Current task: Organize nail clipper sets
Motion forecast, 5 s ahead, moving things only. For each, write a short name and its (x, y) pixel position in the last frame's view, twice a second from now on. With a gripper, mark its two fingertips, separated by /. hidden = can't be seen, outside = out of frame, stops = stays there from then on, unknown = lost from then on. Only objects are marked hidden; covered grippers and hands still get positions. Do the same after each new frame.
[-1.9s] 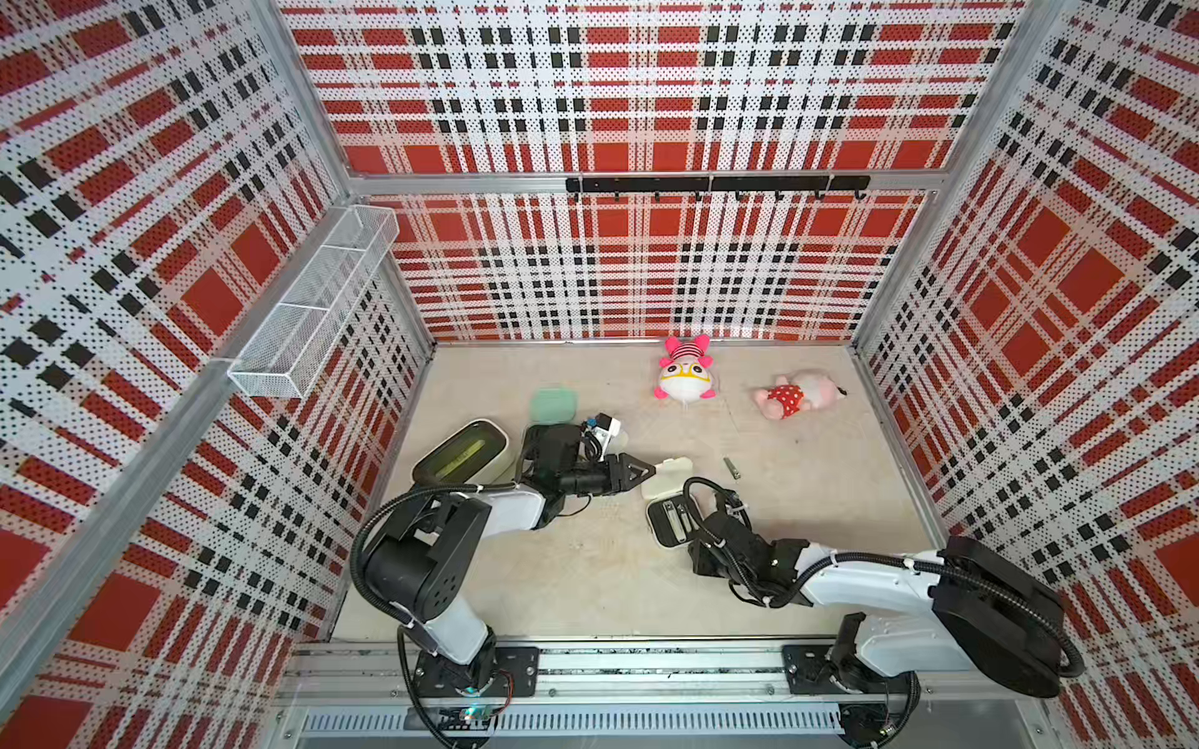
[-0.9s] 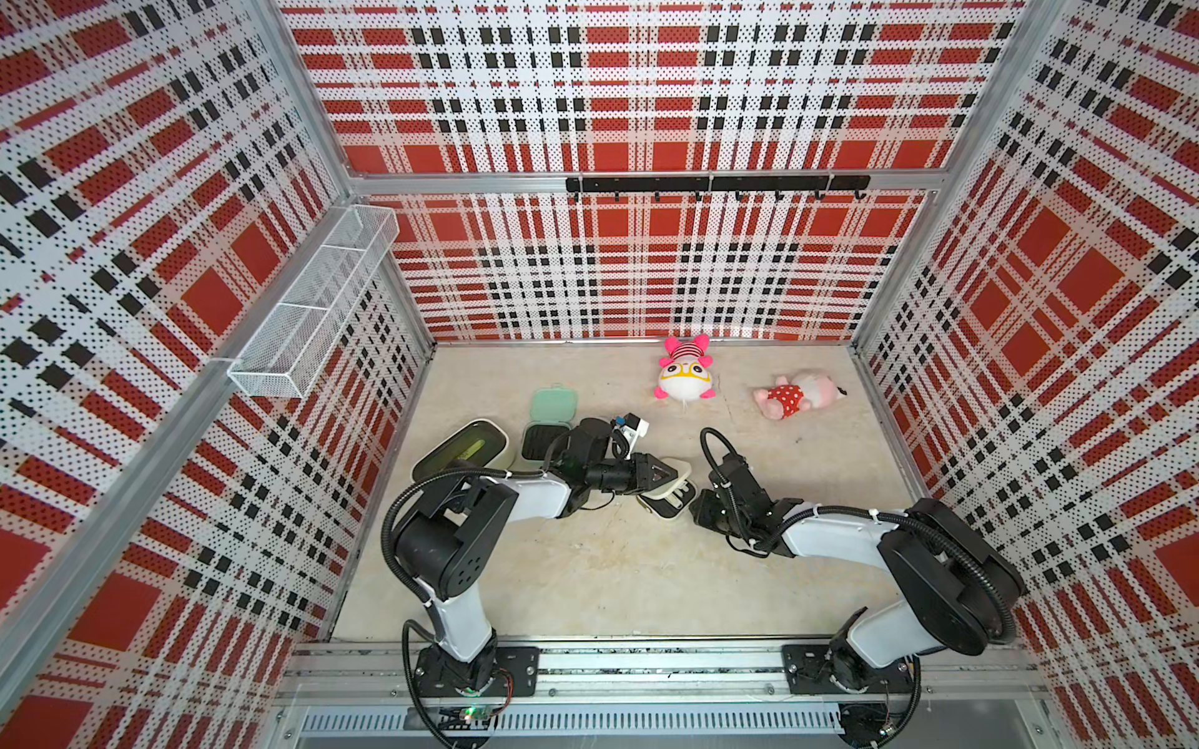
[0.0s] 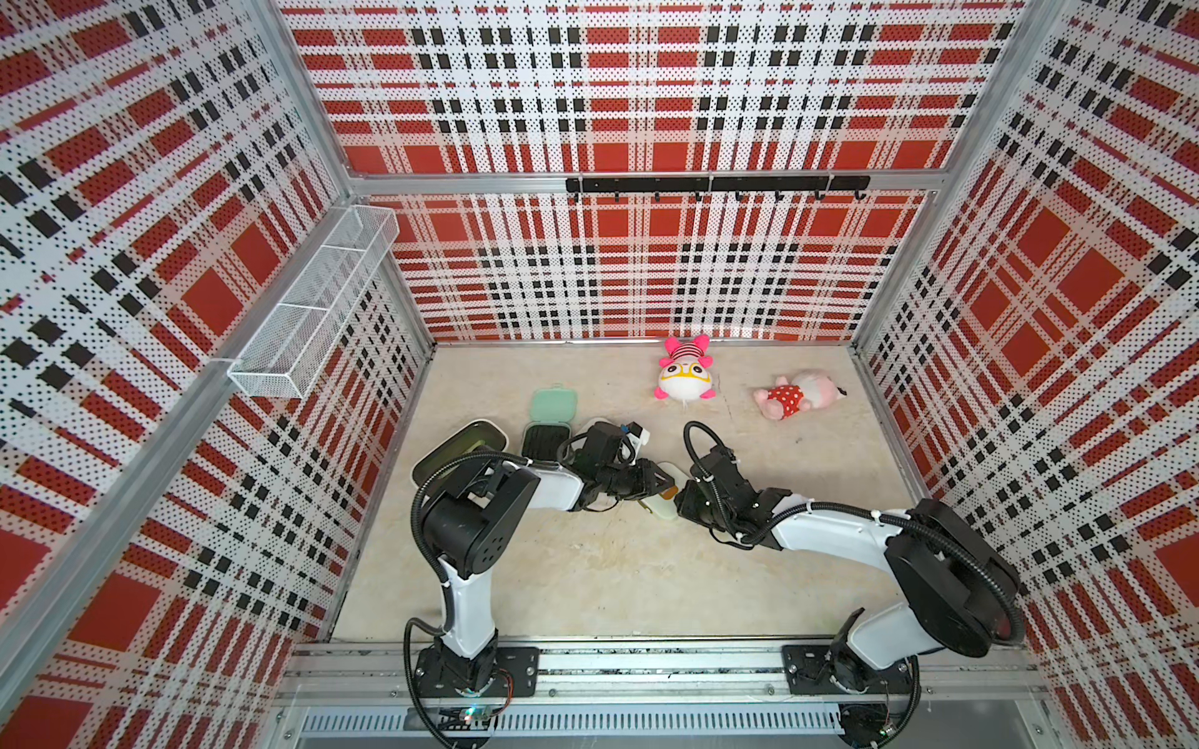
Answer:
cream manicure case: (665, 491) (665, 491) (665, 491) (664, 490) (661, 487) (659, 487) (658, 489) (657, 492) (657, 486) (663, 465) (665, 440)
left gripper: (673, 481)/(665, 489) (673, 481)/(665, 489) (673, 480)/(665, 489) (668, 476)/(662, 485) (654, 463)/(648, 471) (651, 468)/(646, 478) (649, 475)/(643, 485) (627, 454)/(621, 467) (578, 400)/(571, 421) (541, 392)/(531, 411) (548, 402)/(535, 415)
right gripper: (676, 506)/(684, 492) (675, 506)/(682, 492) (674, 507)/(682, 494) (674, 507)/(682, 494) (671, 506)/(680, 492) (668, 504)/(678, 490) (667, 504)/(676, 489) (659, 516)/(666, 496) (646, 531)/(648, 503) (654, 498)/(655, 475) (662, 472)/(663, 450)

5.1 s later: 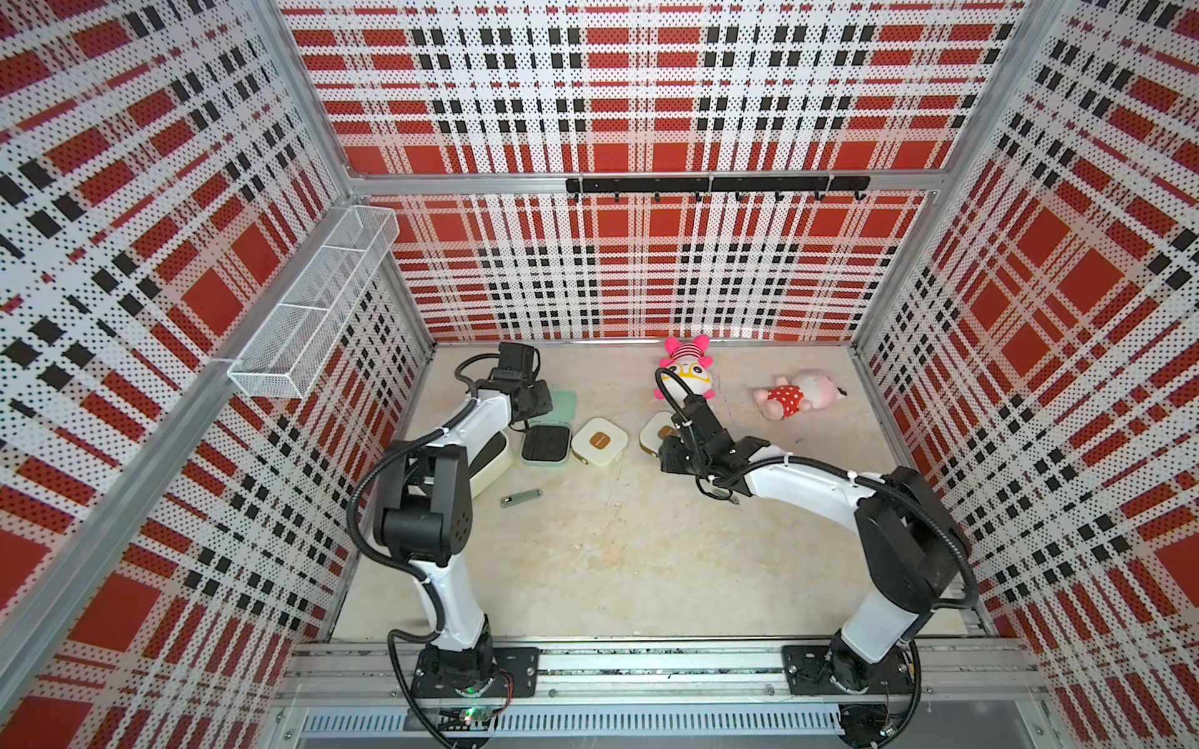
mint green manicure case: (549, 427) (549, 427) (545, 423) (553, 409) (585, 422) (613, 484) (613, 534) stops
left gripper: (549, 404)/(536, 416) (540, 419)/(525, 433) (538, 425)/(525, 436) (545, 418)/(532, 428) (572, 433)/(562, 446) (596, 494)/(590, 510) (596, 543)/(590, 558) (612, 554)/(606, 569) (589, 501)/(579, 514) (565, 481)/(550, 493) (542, 486)/(519, 497)
right gripper: (663, 466)/(665, 446) (656, 491)/(654, 468) (659, 491)/(658, 468) (672, 492)/(671, 470) (701, 496)/(702, 473) (721, 499)/(723, 476) (721, 502)/(723, 477) (718, 500)/(720, 476) (712, 499)/(714, 474) (708, 500)/(709, 475) (705, 503)/(704, 477)

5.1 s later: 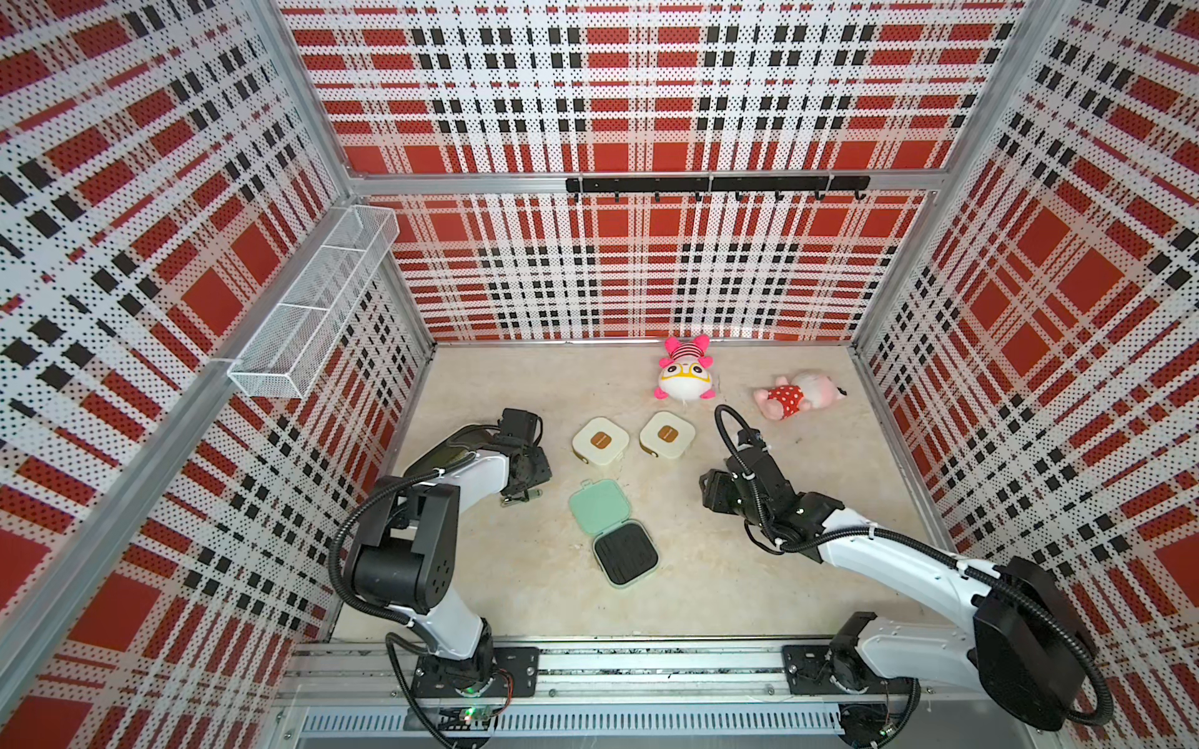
large green nail clipper: (521, 496) hidden hidden (521, 506) (521, 506) (520, 513) (520, 519) (527, 519) (534, 519) hidden hidden
left gripper: (538, 487)/(513, 498) (554, 499)/(531, 510) (562, 508)/(540, 518) (535, 499)/(516, 516) (524, 498)/(505, 516) (521, 505)/(505, 517) (522, 509)/(511, 516) (532, 511)/(520, 518) (576, 499)/(565, 505) (643, 491)/(632, 495) (673, 514)/(661, 517)
right gripper: (704, 504)/(702, 477) (703, 503)/(702, 476) (703, 503)/(703, 477) (705, 507)/(704, 481) (704, 507)/(702, 483) (704, 507)/(702, 481) (704, 506)/(702, 480) (705, 505)/(703, 479) (712, 504)/(712, 479) (723, 509)/(727, 485) (731, 523)/(736, 500)

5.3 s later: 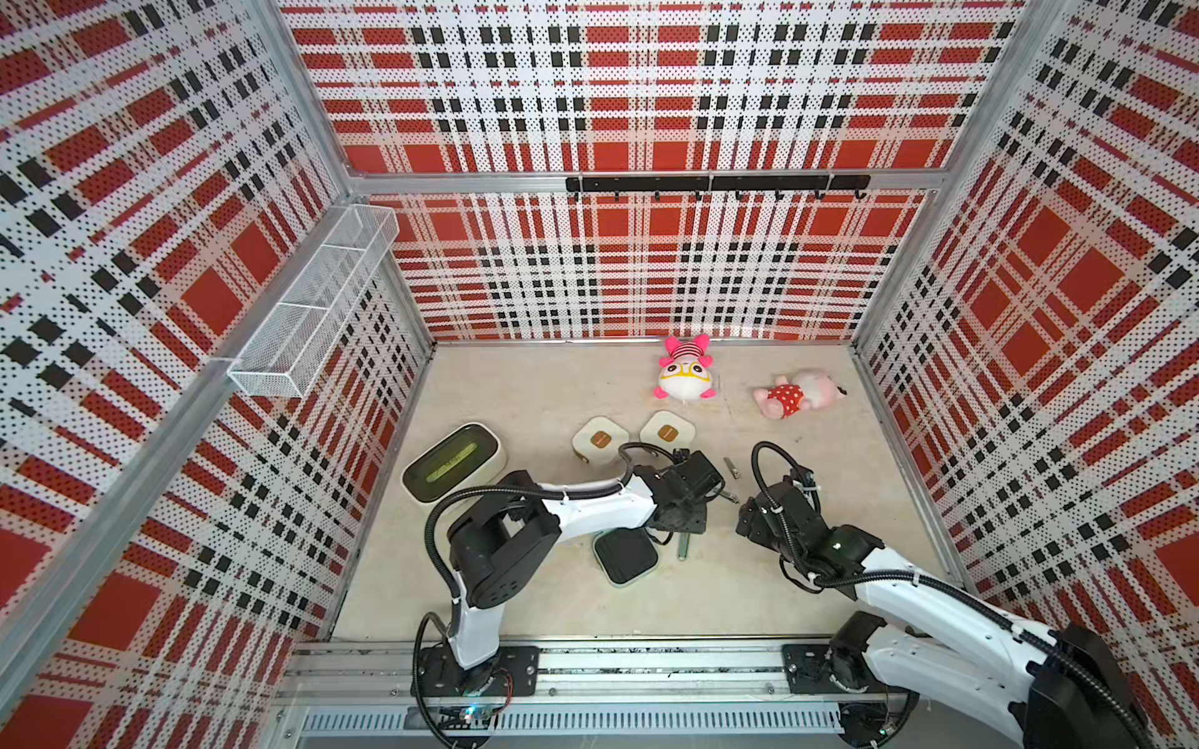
left gripper: (691, 528)/(678, 530) (616, 455)/(609, 472) (579, 483)/(571, 502) (600, 483)/(593, 502) (613, 485)/(605, 503) (620, 489)/(611, 506) (620, 489)/(611, 506) (607, 485)/(599, 500) stops
right gripper: (736, 532)/(742, 509) (710, 537)/(710, 515) (665, 543)/(691, 543) (668, 544)/(691, 544) (670, 545)/(690, 545) (673, 545)/(689, 545) (668, 542)/(680, 542) (637, 541)/(648, 537) (620, 549)/(631, 544) stops

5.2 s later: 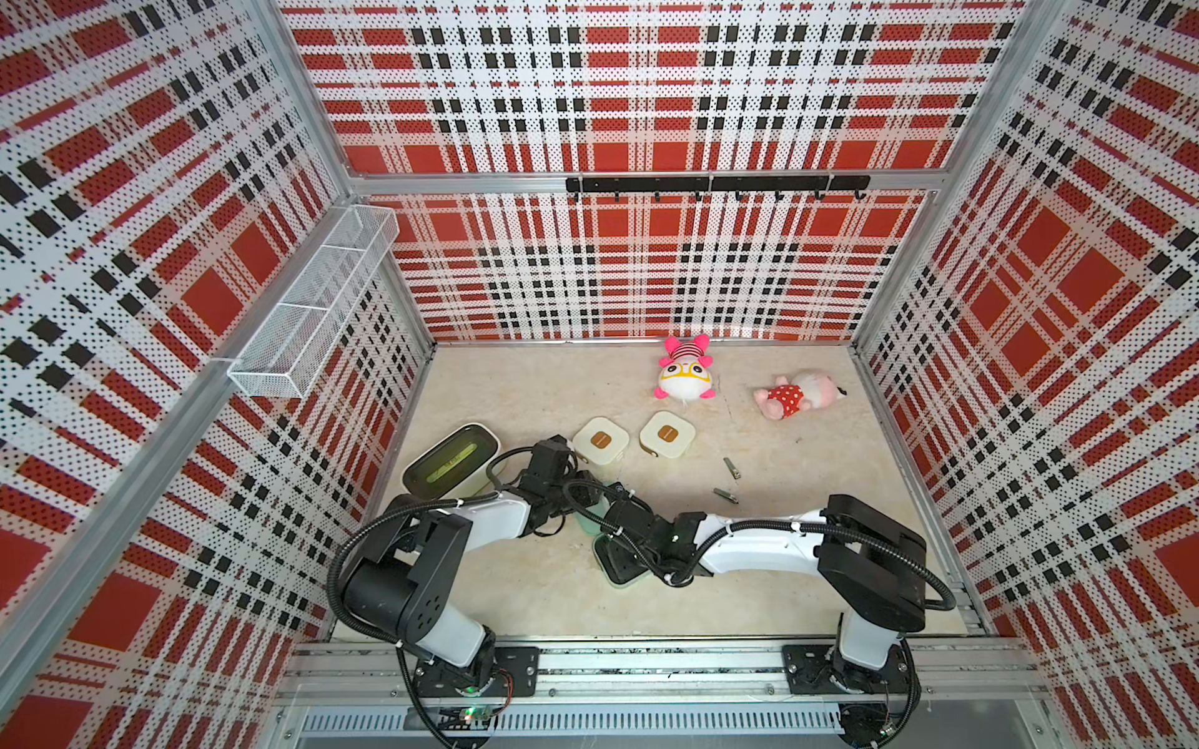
right gripper: (614, 558)/(626, 552) (614, 558)/(626, 552) (614, 558)/(626, 552) (616, 558)/(627, 552) (616, 558)/(628, 552) (615, 558)/(628, 552) (614, 557)/(628, 552) (614, 556)/(628, 551) (614, 556)/(628, 551) (616, 554)/(629, 549) (638, 533)/(651, 529)

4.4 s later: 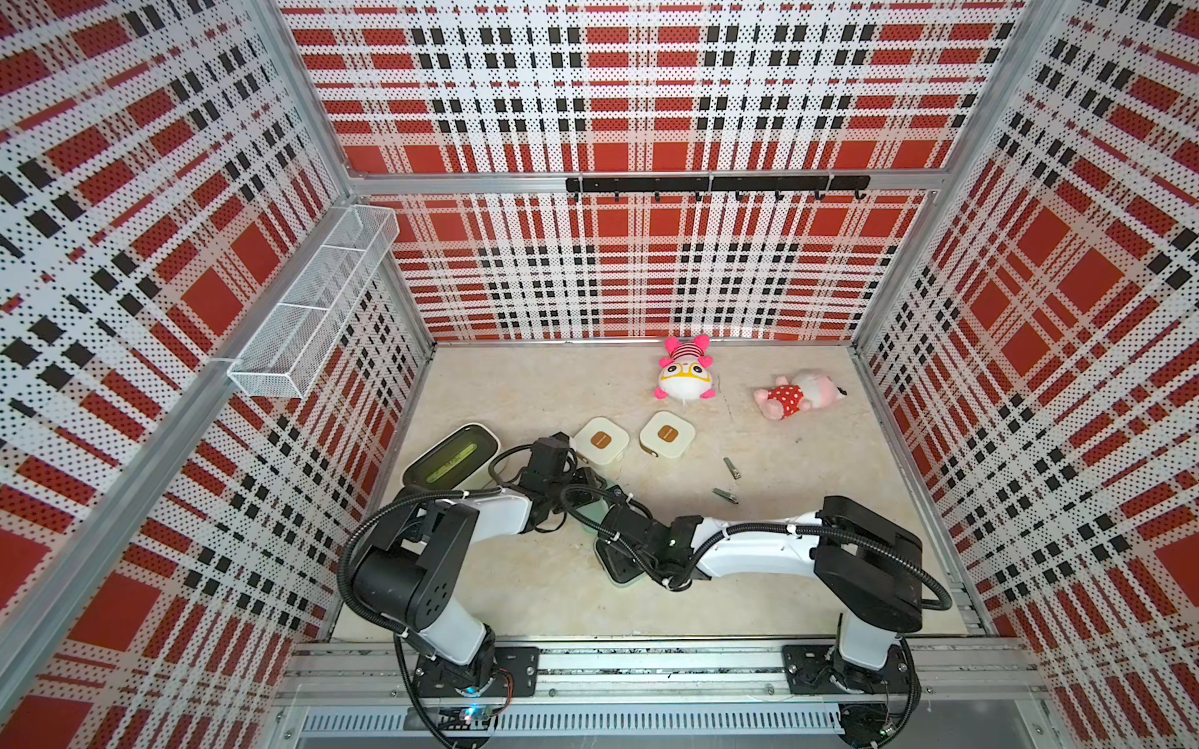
left gripper: (603, 489)/(596, 504) (601, 487)/(594, 502) (646, 468)/(635, 489) (648, 468)/(637, 489) (639, 472)/(628, 492) stops
right gripper: (614, 556)/(628, 551) (626, 541)/(639, 536) (714, 481)/(732, 483) (716, 485)/(734, 489) (714, 487)/(732, 491) (704, 490)/(722, 492) (695, 492)/(712, 494) (689, 499)/(704, 501) (691, 512)/(706, 514) (702, 519)/(716, 521) (708, 522)/(721, 524)

